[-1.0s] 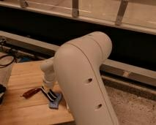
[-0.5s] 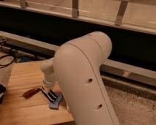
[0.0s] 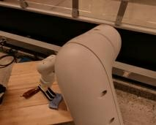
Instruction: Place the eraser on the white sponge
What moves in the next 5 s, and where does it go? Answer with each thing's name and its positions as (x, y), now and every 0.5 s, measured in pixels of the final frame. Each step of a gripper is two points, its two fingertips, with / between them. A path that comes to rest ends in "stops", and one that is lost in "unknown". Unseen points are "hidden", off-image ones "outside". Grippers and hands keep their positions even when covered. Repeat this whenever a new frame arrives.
robot's right gripper: (45, 90)/(47, 88) (50, 91)/(52, 89) (52, 94)/(56, 91) (52, 93)/(55, 91) (51, 94)/(55, 91) (49, 95)/(55, 90) (49, 95)/(55, 90) (50, 94)/(52, 92) (50, 94)/(52, 92) stops

